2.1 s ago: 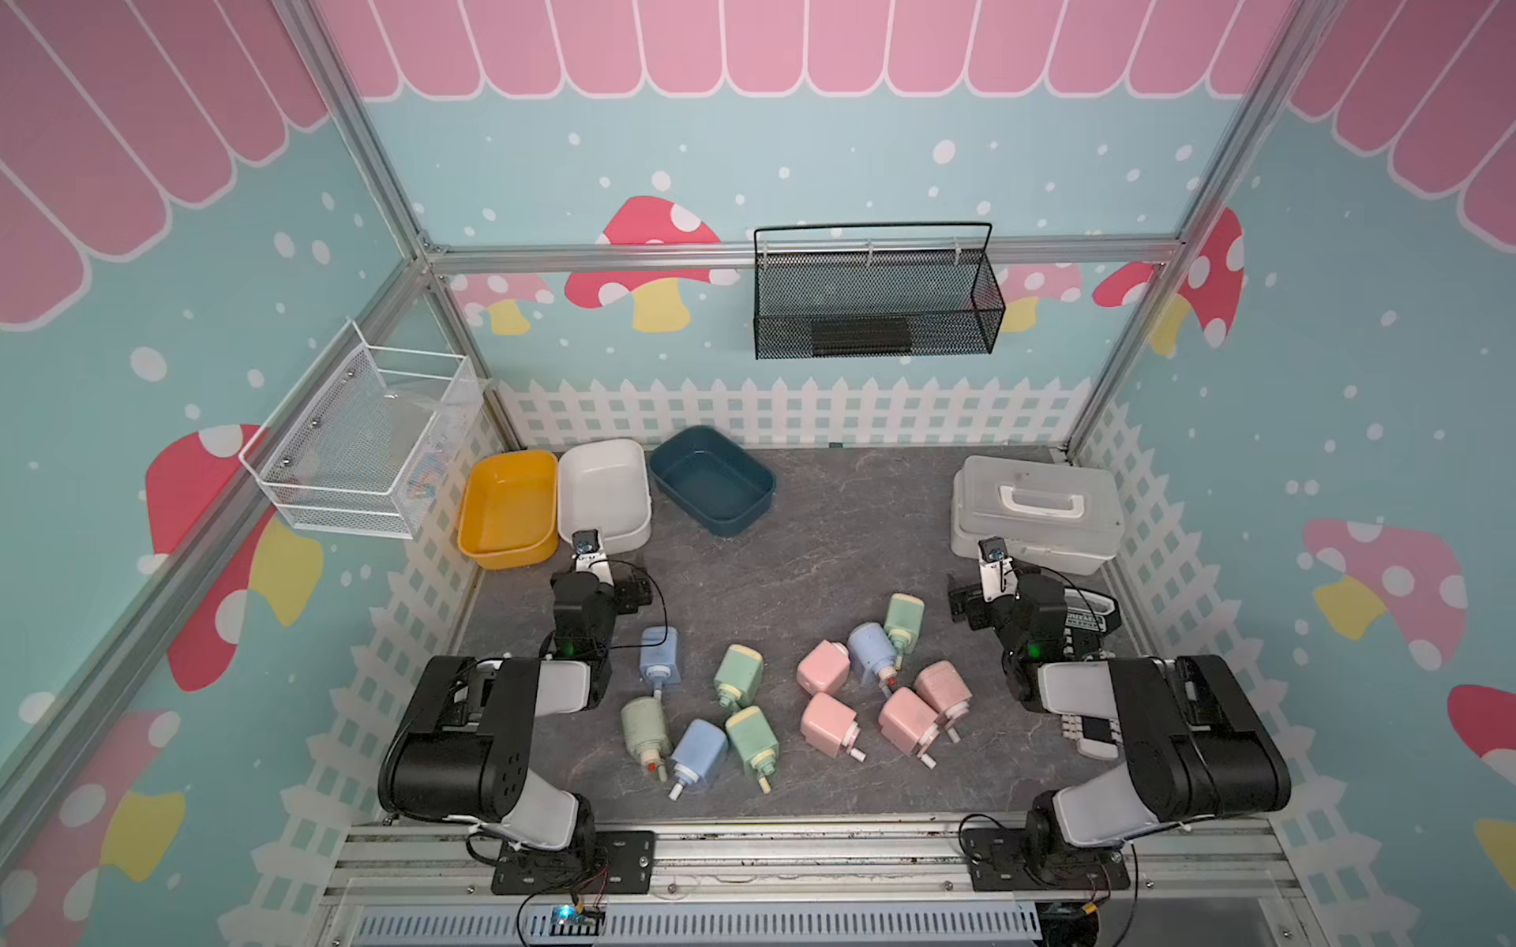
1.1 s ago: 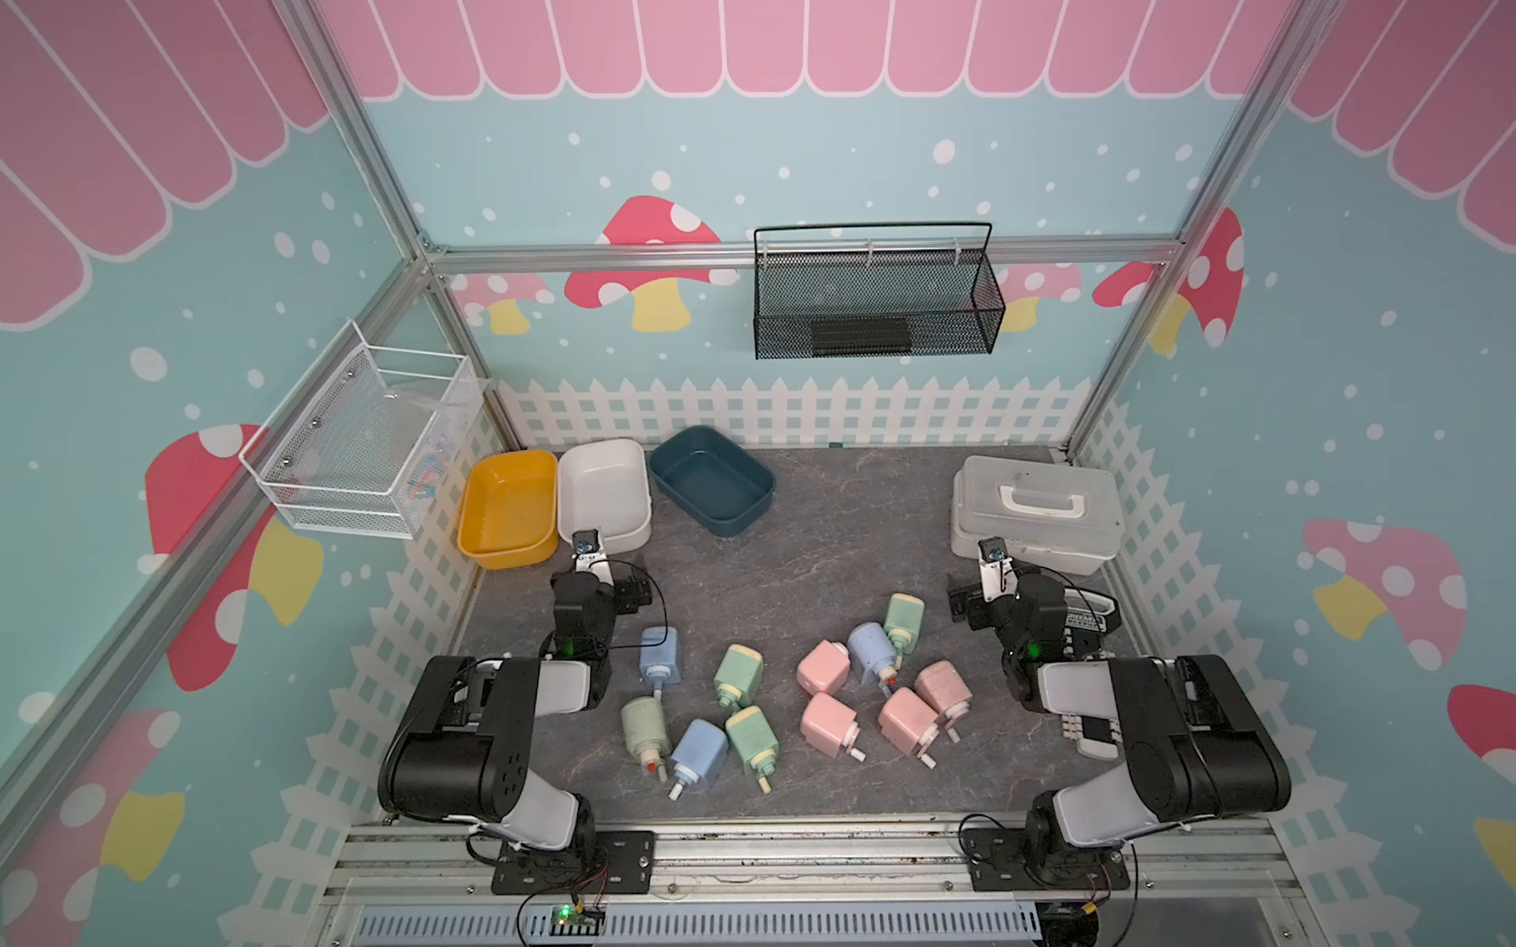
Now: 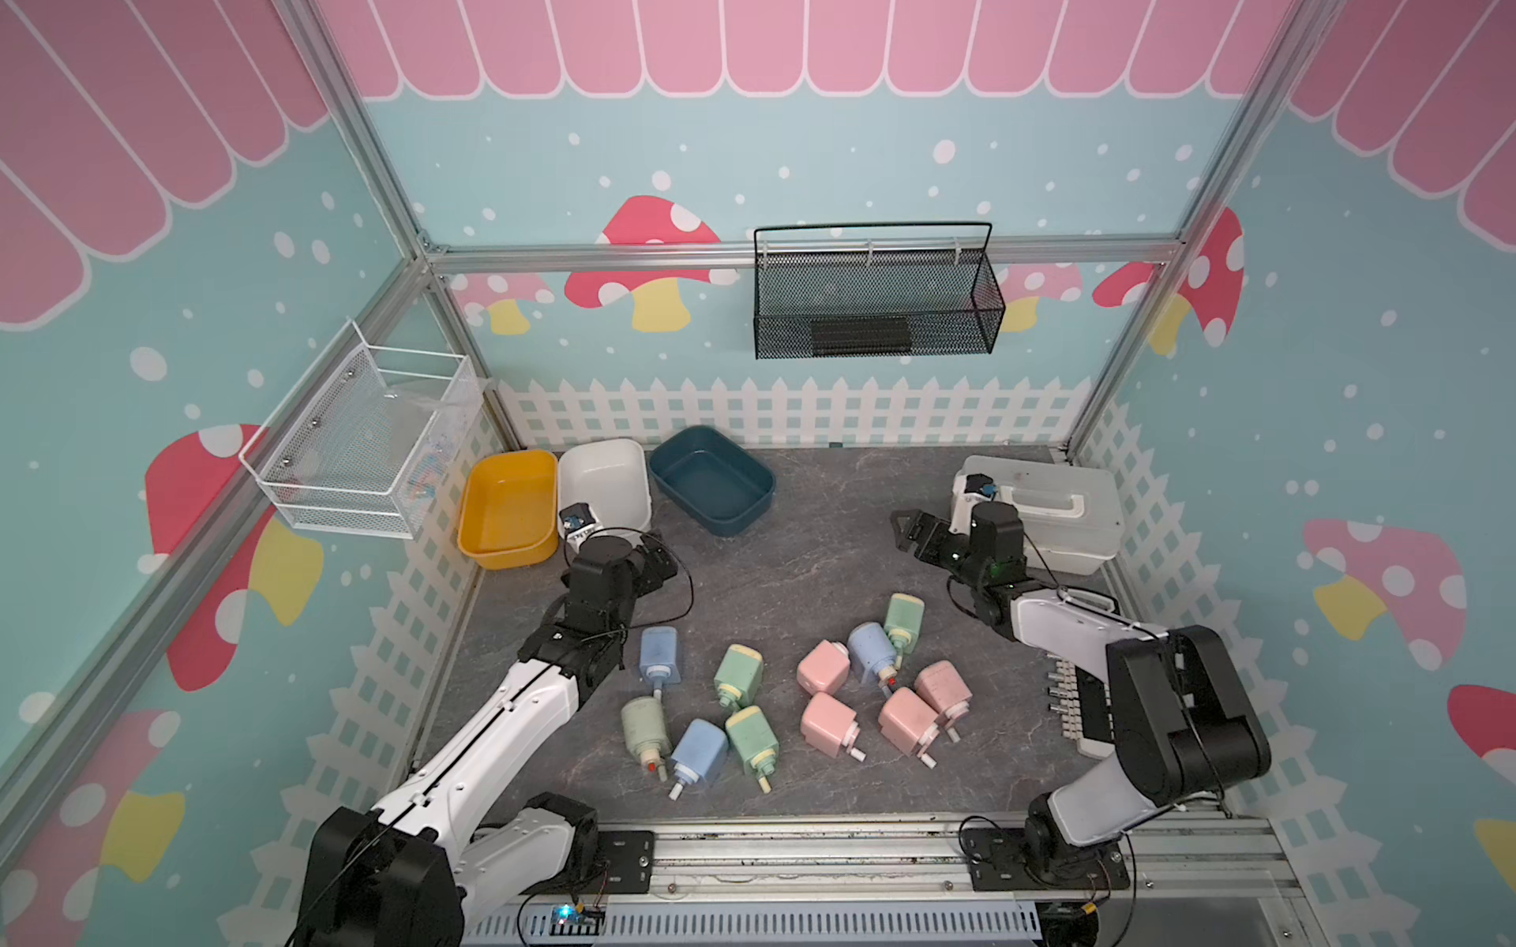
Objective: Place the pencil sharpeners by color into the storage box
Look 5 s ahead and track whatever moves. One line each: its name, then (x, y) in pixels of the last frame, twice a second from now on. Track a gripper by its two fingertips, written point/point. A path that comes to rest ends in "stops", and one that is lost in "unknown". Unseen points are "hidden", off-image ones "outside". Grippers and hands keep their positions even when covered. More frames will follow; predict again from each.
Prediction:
dark teal storage tray: (711, 478) (711, 478) (711, 478) (711, 482) (755, 497) (799, 513) (832, 531) (851, 550) (865, 551) stops
robot's left gripper: (603, 559)/(658, 534) (600, 591)/(648, 558) (597, 603)/(644, 568) (595, 611)/(643, 577) (593, 614)/(642, 581) (604, 619)/(653, 588) (649, 602)/(695, 575) (708, 582)/(756, 562) (748, 576)/(796, 560) (783, 548)/(831, 536) (793, 536)/(841, 528)
robot's right gripper: (894, 515)/(934, 530) (791, 499)/(825, 519) (744, 491)/(770, 508) (756, 502)/(771, 511) (791, 508)/(793, 510) (847, 497)/(850, 497) (890, 511)/(893, 510) (914, 527)/(918, 526) (932, 538)/(945, 537) (915, 530)/(965, 525) (873, 534)/(918, 532)

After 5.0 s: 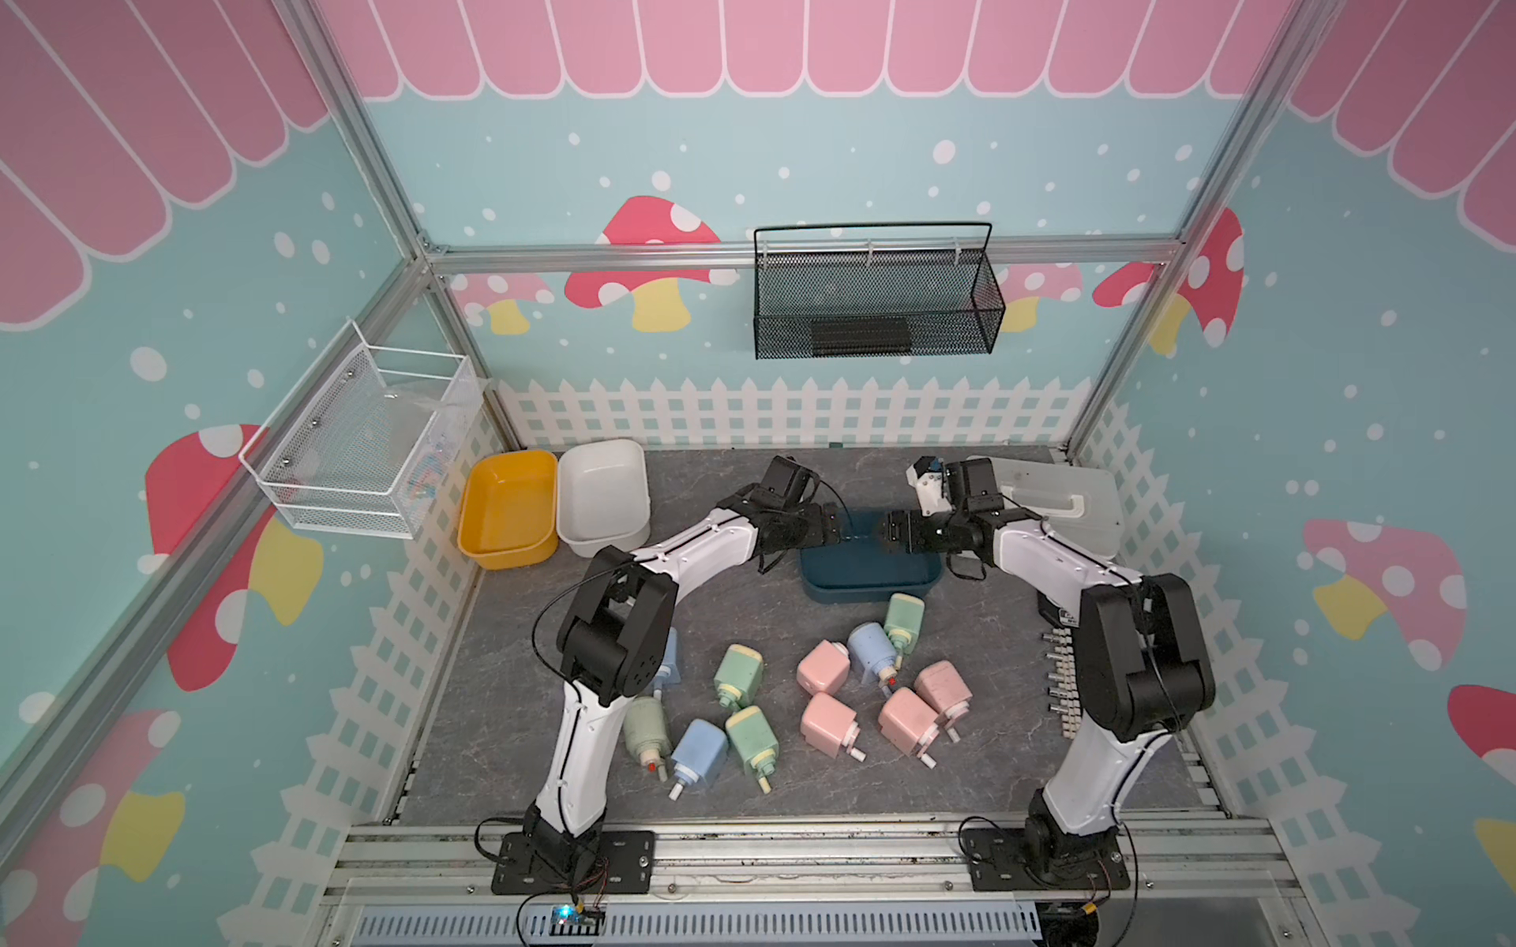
robot's left gripper: (792, 536)/(841, 528) (811, 552)/(859, 544) (827, 570)/(876, 564) (828, 576)/(878, 570) (832, 581)/(882, 576) (825, 572)/(876, 570) (816, 566)/(867, 563) (827, 557)/(877, 552) (820, 555)/(870, 551) (668, 508)/(720, 494) (623, 494)/(674, 481)
robot's right gripper: (874, 533)/(920, 532) (886, 556)/(935, 557) (903, 563)/(955, 563) (906, 563)/(959, 563) (912, 562)/(966, 564) (911, 547)/(965, 551) (922, 548)/(976, 551) (924, 565)/(968, 566) (922, 564)/(973, 567) (916, 539)/(969, 539) (926, 531)/(980, 533)

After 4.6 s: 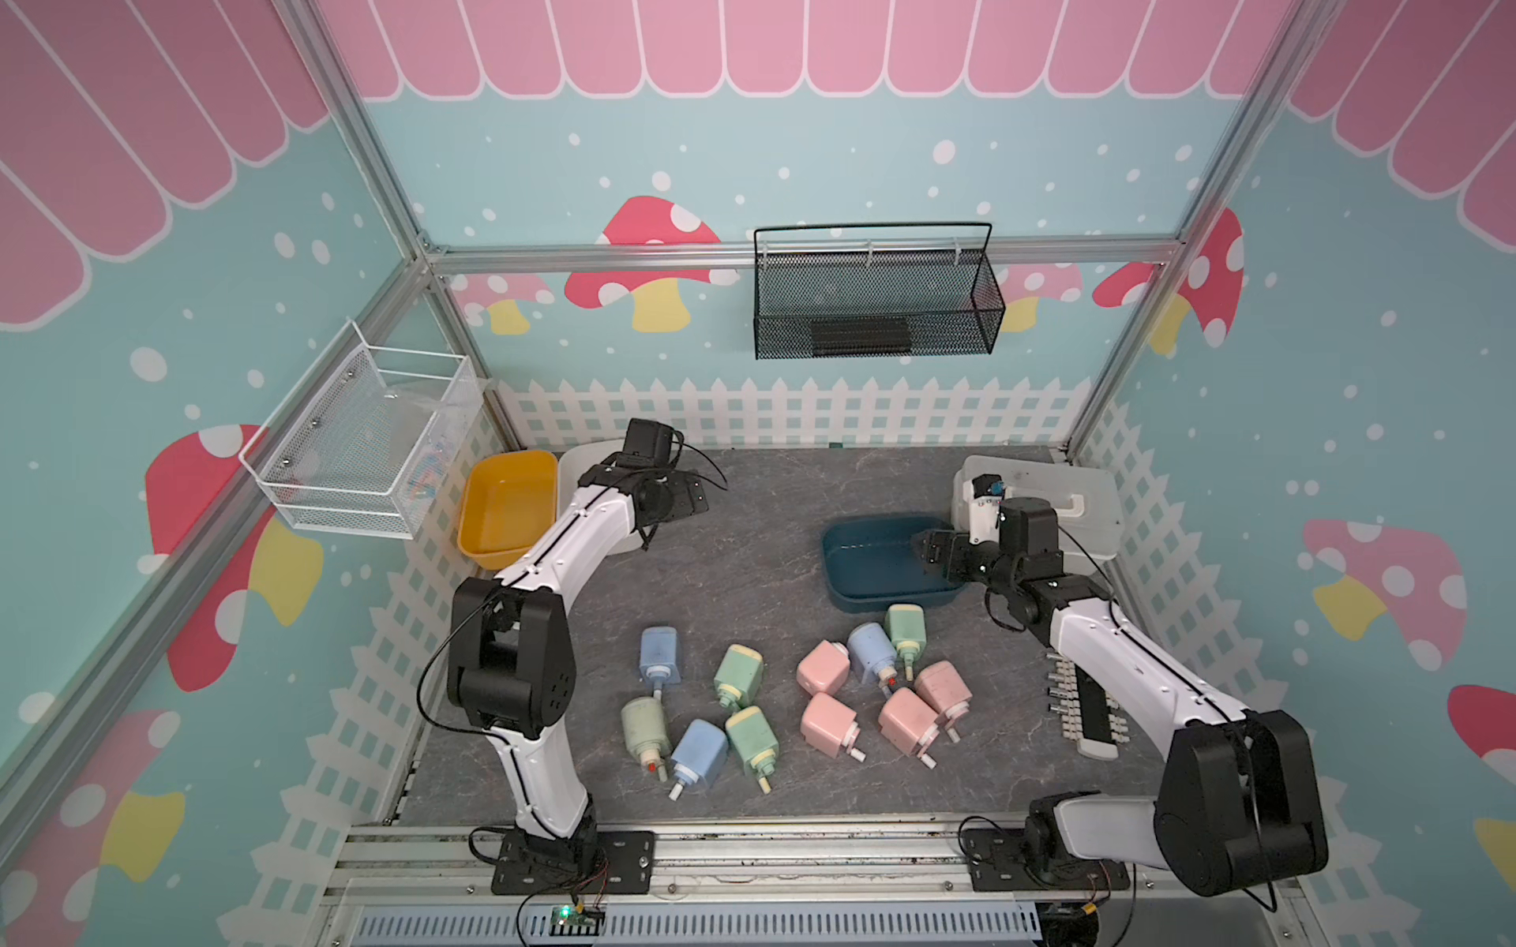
white storage tray: (604, 495) (604, 497) (604, 498) (604, 499) (621, 505) (674, 520) (718, 535) (742, 559) (756, 575) stops
robot's left gripper: (644, 513)/(697, 497) (621, 487)/(669, 474) (635, 483)/(657, 478) (642, 485)/(646, 484) (657, 494)/(659, 494) (718, 522)/(719, 522) (734, 561)/(735, 563) (751, 594)/(752, 596) (758, 612)/(758, 614) (754, 580)/(755, 632) (730, 506)/(760, 557)
robot's right gripper: (915, 539)/(967, 540) (931, 533)/(985, 534) (945, 542)/(1003, 541) (946, 550)/(1005, 550) (929, 555)/(984, 555) (927, 557)/(982, 554) (928, 551)/(983, 548) stops

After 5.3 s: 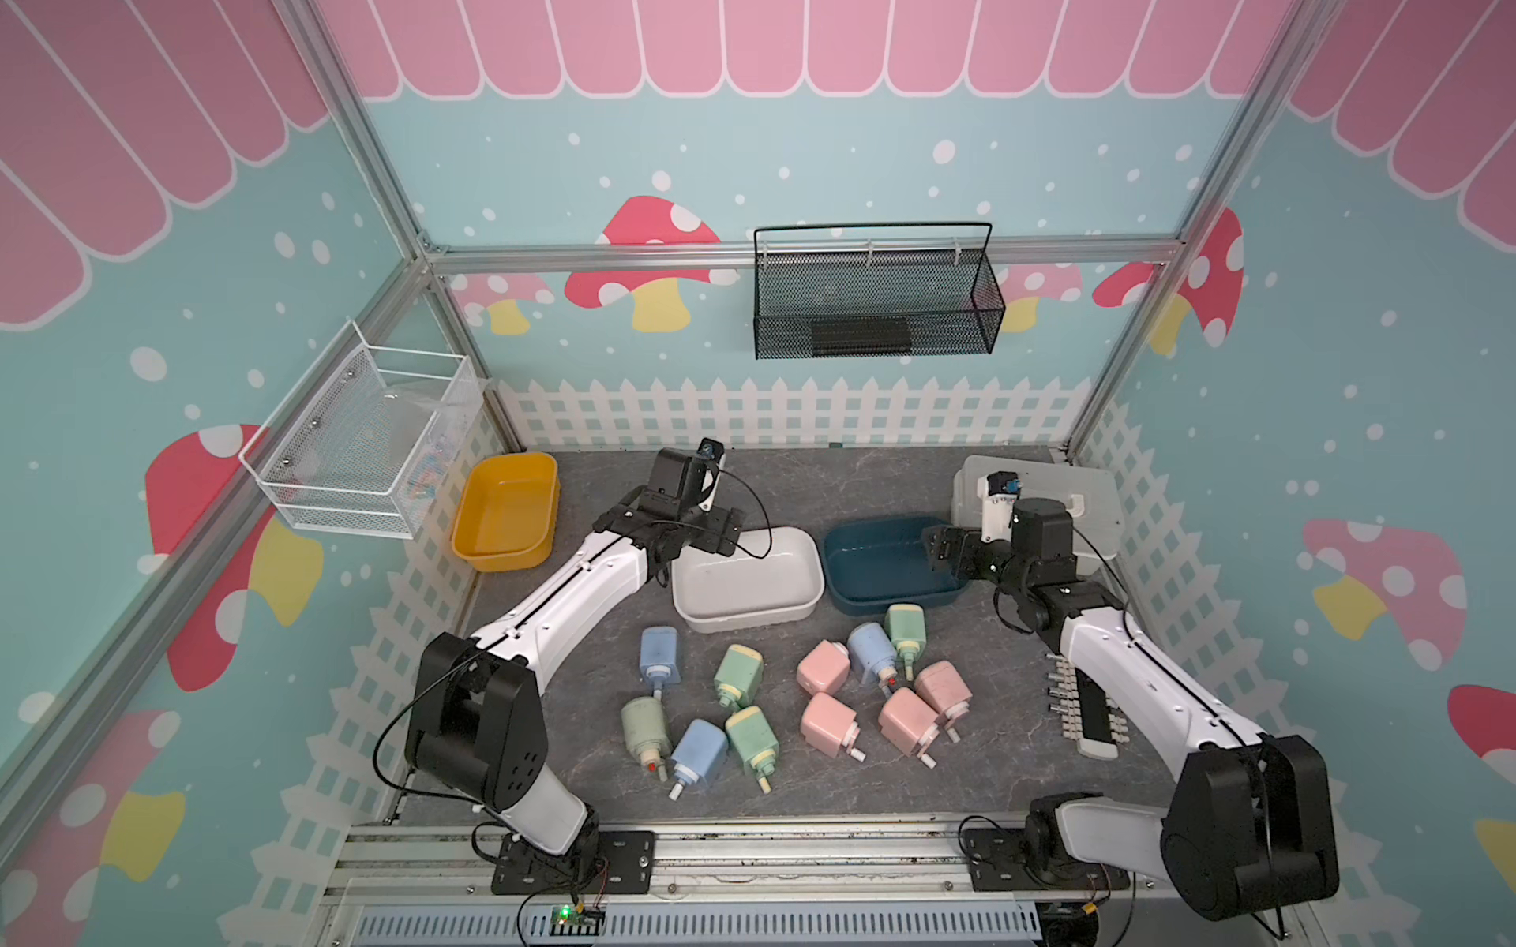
dark teal storage tray: (893, 561) (893, 561) (893, 561) (895, 561) (895, 561) (895, 561) (895, 561) (895, 561) (901, 562) (915, 563) (926, 563)
robot's left gripper: (679, 504)/(734, 522) (658, 558)/(700, 553) (683, 567)/(706, 564) (682, 561)/(705, 559) (680, 558)/(703, 558) (681, 560)/(704, 560) (684, 559)/(707, 559) (684, 559)/(706, 559) (686, 562)/(707, 562) (699, 562)/(720, 563) (706, 561)/(735, 561)
robot's right gripper: (924, 533)/(978, 536) (929, 537)/(984, 539) (932, 545)/(988, 548) (970, 542)/(1028, 558) (1031, 541)/(1077, 576) (1005, 515)/(1046, 545) (977, 513)/(1019, 531) (949, 543)/(978, 545) (963, 556)/(974, 557) (980, 569)/(991, 570) (982, 560)/(1004, 562)

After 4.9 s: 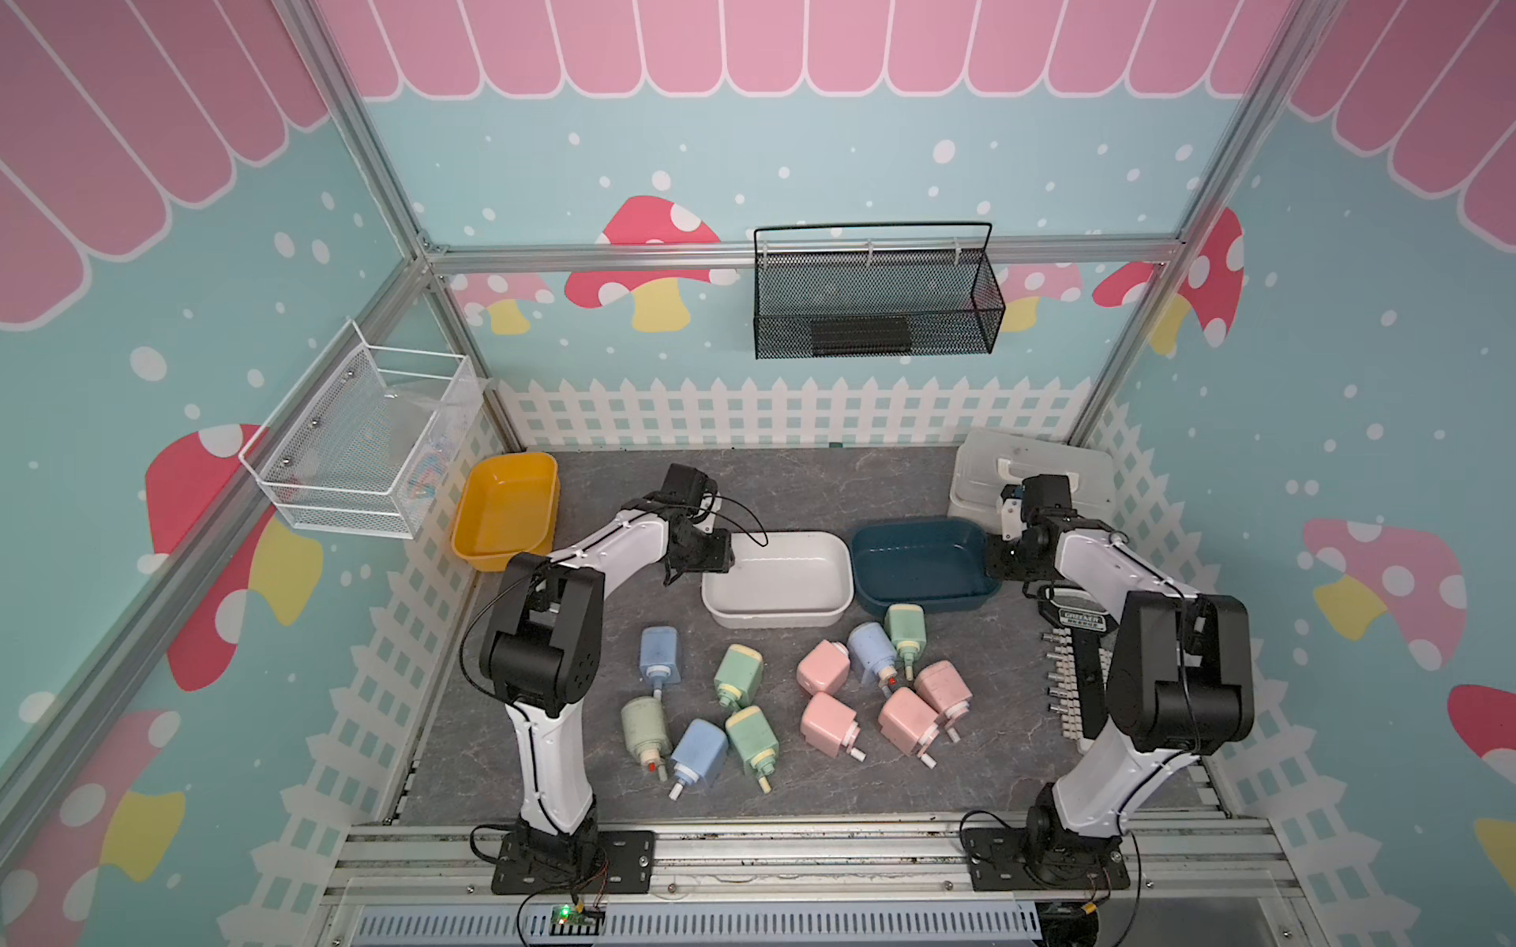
yellow storage tray: (505, 511) (505, 511) (505, 511) (509, 513) (515, 516) (594, 533) (612, 541) stops
robot's left gripper: (710, 562)/(733, 562) (630, 513)/(682, 503) (532, 500)/(581, 489) (540, 505)/(563, 502) (557, 501)/(558, 501) (623, 530)/(623, 530) (619, 544)/(639, 565) (525, 540)/(582, 520) (534, 580)/(563, 555) (543, 578)/(562, 562) (535, 569)/(542, 564)
robot's right gripper: (984, 565)/(1002, 566) (967, 532)/(1022, 537) (971, 526)/(1026, 529) (971, 522)/(1024, 525) (970, 528)/(1023, 531) (967, 525)/(1019, 527) (968, 509)/(1020, 510) (962, 512)/(1013, 514) (962, 514)/(1013, 515) (966, 522)/(1019, 523) (968, 529)/(1023, 528)

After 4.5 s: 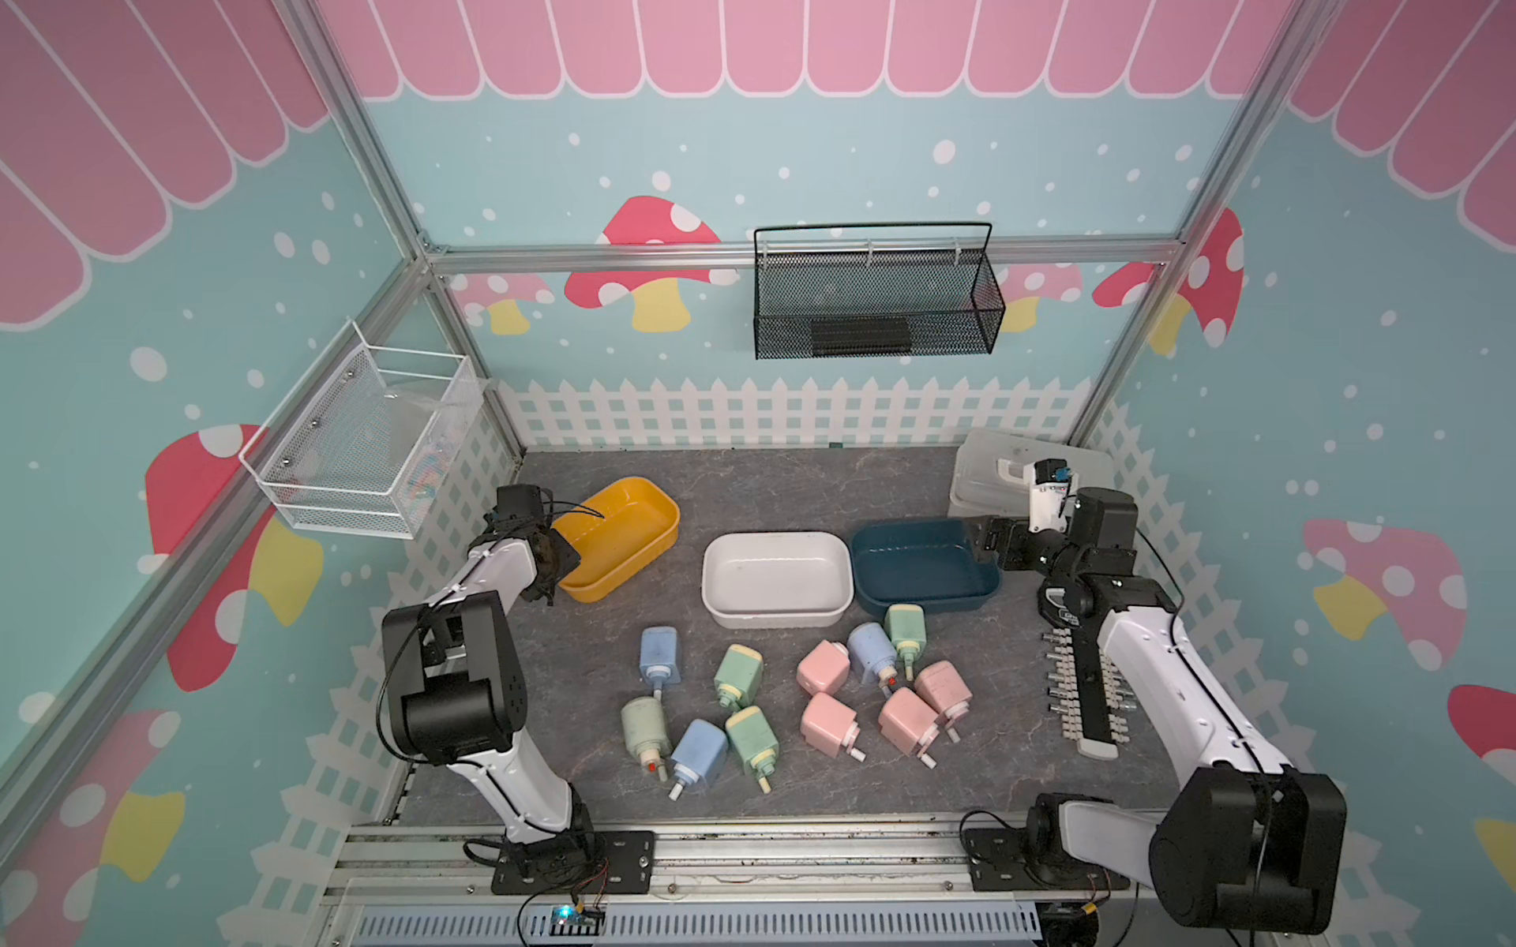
yellow storage tray: (611, 537) (610, 538) (609, 539) (612, 545) (621, 566) (625, 578) stops
robot's left gripper: (543, 578)/(562, 562) (535, 569)/(542, 564) (541, 571)/(546, 567) (535, 552)/(536, 551) (551, 562)/(552, 562) (556, 570)/(557, 570) (552, 569)/(572, 567) (548, 537)/(601, 525) (635, 538)/(689, 532) (720, 540)/(778, 549) (744, 543)/(797, 551)
robot's right gripper: (966, 522)/(1019, 523) (968, 529)/(1023, 528) (969, 529)/(1024, 528) (971, 522)/(1026, 521) (963, 515)/(1016, 509) (965, 513)/(1020, 505) (965, 513)/(1020, 505) (962, 531)/(1015, 530) (943, 565)/(999, 566) (926, 660)/(980, 665) (921, 688)/(968, 686)

